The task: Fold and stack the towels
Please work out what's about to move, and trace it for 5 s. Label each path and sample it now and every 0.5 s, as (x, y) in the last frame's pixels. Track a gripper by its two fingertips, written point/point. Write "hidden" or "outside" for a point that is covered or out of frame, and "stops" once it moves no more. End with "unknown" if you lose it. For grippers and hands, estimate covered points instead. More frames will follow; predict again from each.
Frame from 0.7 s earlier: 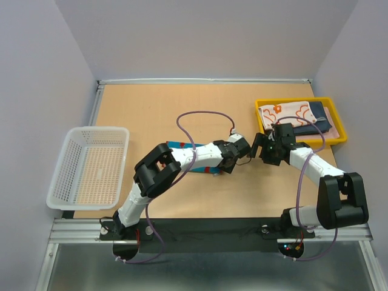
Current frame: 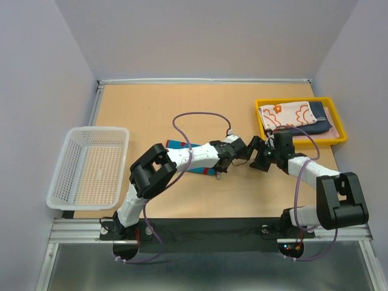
teal towel with red pattern: (194, 158) (194, 157) (196, 157) (198, 158) (200, 158) (212, 146) (240, 123) (256, 113) (260, 108) (263, 107) (268, 110)
robot's left gripper: (216, 167)/(216, 167) (219, 165)/(219, 165) (218, 163)/(218, 163) (221, 166)/(221, 166) (219, 163)/(226, 166) (190, 132)/(207, 135) (156, 144)/(173, 145) (158, 142)/(175, 144) (159, 143)/(175, 145) stops
robot's right gripper: (237, 156)/(248, 164) (223, 151)/(230, 161) (215, 147)/(220, 159) (214, 150)/(217, 160) (217, 160)/(217, 160) (227, 147)/(227, 147) (256, 106)/(256, 106) (266, 101)/(266, 101) (270, 89)/(270, 89) (273, 89)/(273, 89) (283, 91)/(283, 91)

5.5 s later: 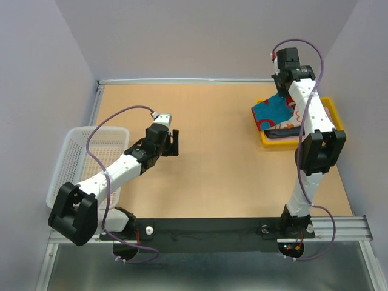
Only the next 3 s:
teal towel with red pattern: (274, 112) (278, 115) (281, 115) (284, 115) stops
robot's left gripper: (160, 145)/(176, 147) (161, 145)/(177, 147) (161, 145)/(177, 147) (161, 145)/(177, 147) (153, 135)/(171, 136) (114, 138)/(135, 132) (109, 142)/(129, 136)
robot's right gripper: (290, 94)/(290, 94) (297, 105)/(297, 105) (299, 108)/(300, 108) (307, 103)/(324, 100) (315, 92)/(338, 101) (315, 125)/(337, 137) (303, 145)/(326, 153)

